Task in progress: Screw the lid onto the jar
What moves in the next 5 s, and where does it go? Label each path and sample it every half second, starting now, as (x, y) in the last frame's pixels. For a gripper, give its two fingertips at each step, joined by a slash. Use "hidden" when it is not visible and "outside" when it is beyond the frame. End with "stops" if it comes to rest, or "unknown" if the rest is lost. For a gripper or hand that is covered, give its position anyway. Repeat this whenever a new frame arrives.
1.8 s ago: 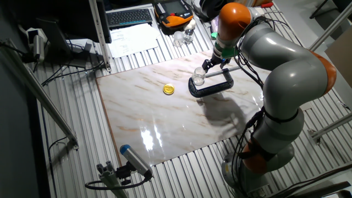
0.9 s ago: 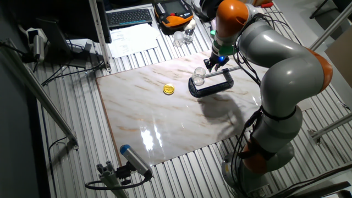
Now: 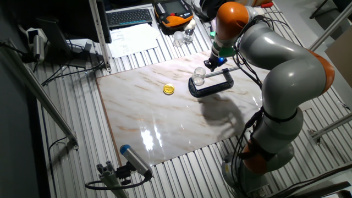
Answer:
gripper: (211, 70)/(211, 70) (209, 70)/(209, 70) (206, 71)/(206, 71) (203, 72)/(203, 72) (200, 74)/(200, 74) (196, 76)/(196, 76) (195, 78)/(195, 78) (193, 82)/(193, 82) stops

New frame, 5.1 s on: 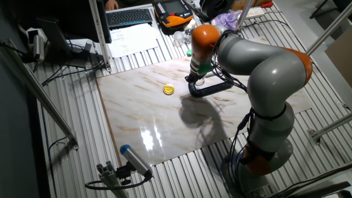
gripper: (193, 83)/(193, 83) (193, 83)/(193, 83) (192, 83)/(192, 83) (189, 82)/(189, 82) (184, 83)/(184, 83) (180, 84)/(180, 84) (176, 84)/(176, 84) (173, 84)/(173, 84) (171, 85)/(171, 85) stops

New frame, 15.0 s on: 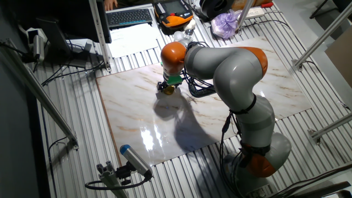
yellow jar lid: (169, 89) (169, 89) (168, 89) (168, 90) (168, 90) (168, 90) (169, 89) (170, 87) (171, 86) (172, 84) (174, 83)
gripper: (162, 90)/(175, 86) (161, 90)/(174, 87) (161, 90)/(175, 87) (163, 90)/(173, 88) (163, 90)/(173, 87) (163, 90)/(173, 87) (163, 90)/(173, 87) (164, 88)/(174, 85) (165, 87)/(176, 84) (166, 85)/(177, 83) (168, 84)/(178, 81)

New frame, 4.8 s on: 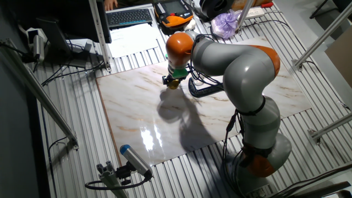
yellow jar lid: (173, 84) (175, 82) (176, 81) (177, 80) (179, 79) (182, 77) (185, 76) (188, 76) (191, 76) stops
gripper: (168, 84)/(178, 82) (169, 83)/(179, 81) (170, 82)/(181, 79) (172, 81)/(182, 78) (174, 80)/(184, 77) (176, 79)/(187, 76) (179, 77)/(189, 74) (181, 77)/(191, 73) (185, 76)/(195, 73) stops

